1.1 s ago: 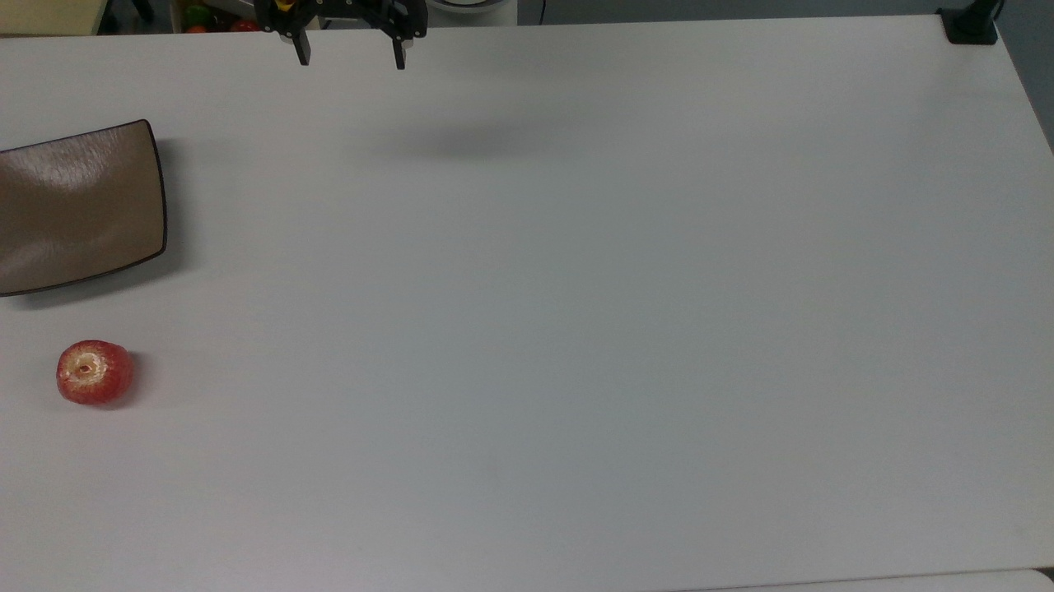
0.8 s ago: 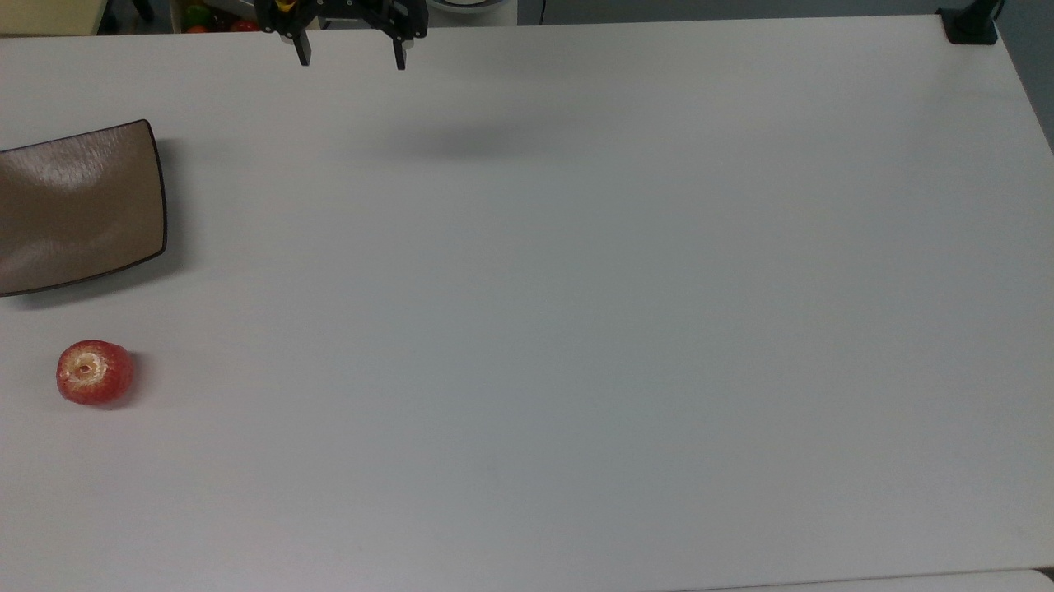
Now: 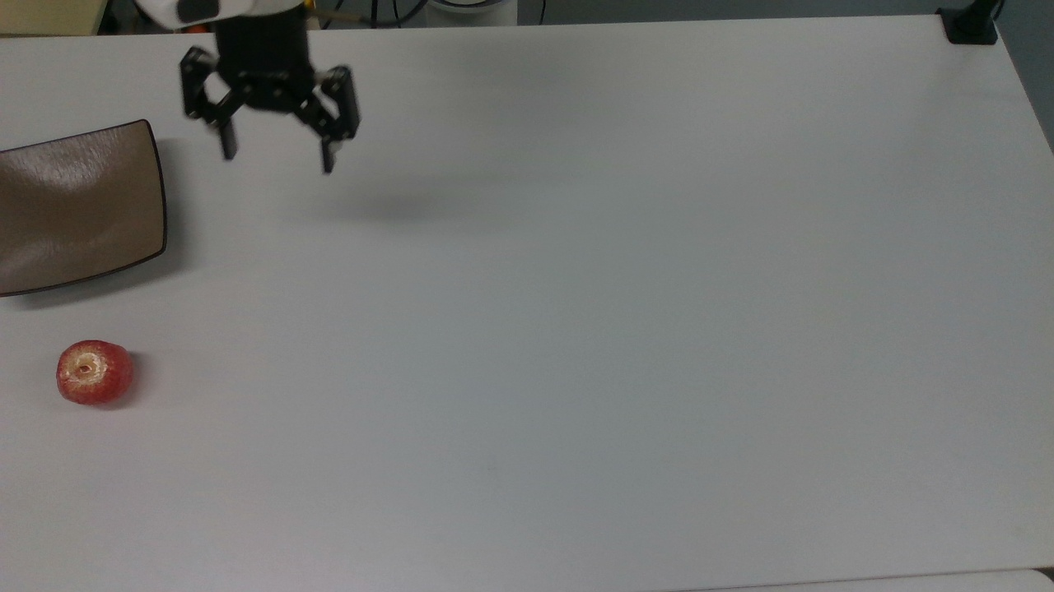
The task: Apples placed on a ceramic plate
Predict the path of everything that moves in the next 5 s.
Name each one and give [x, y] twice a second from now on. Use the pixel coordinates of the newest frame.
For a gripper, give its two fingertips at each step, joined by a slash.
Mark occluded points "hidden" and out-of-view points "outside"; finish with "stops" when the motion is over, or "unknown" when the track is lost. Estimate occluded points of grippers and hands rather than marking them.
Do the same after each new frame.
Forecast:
red apple: [94, 373] [94, 373] [94, 373] [94, 373] [94, 373] [91, 374] [66, 358] [36, 295] [59, 219] [74, 198] [76, 192]
gripper: [232, 157]/[321, 169] [123, 240]/[211, 258] [72, 284]/[156, 306] [45, 326]/[130, 348] [48, 352]/[132, 373] [55, 368]/[122, 385] [21, 360]/[84, 377] outside/[60, 309] [17, 206]/[80, 224] [19, 197]/[103, 220] [66, 128]/[149, 148]

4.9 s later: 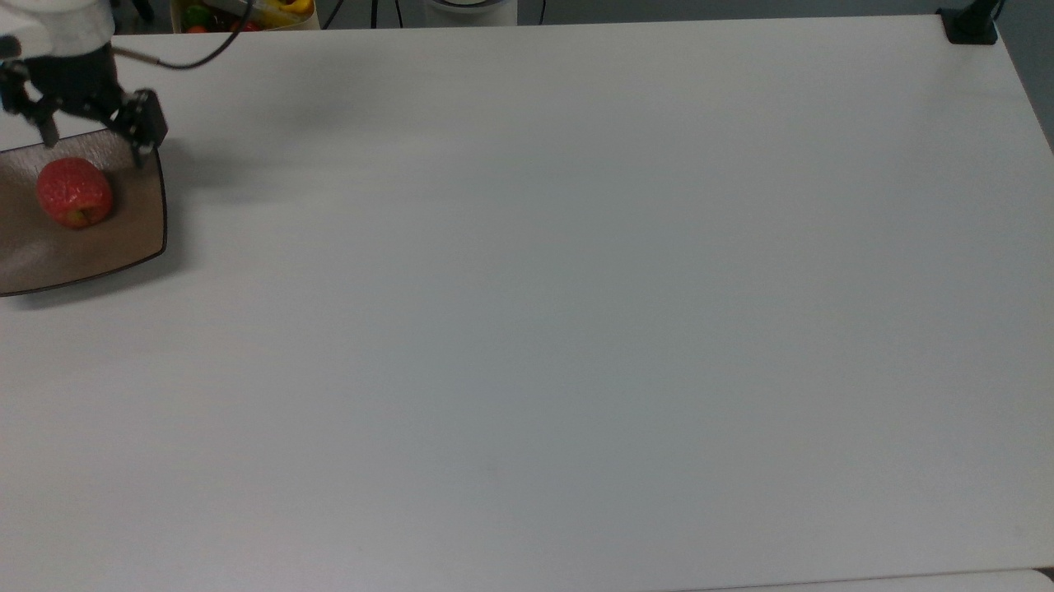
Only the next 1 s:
gripper: [55, 143]/[138, 163] [177, 48]/[259, 58] [326, 68]/[412, 74]

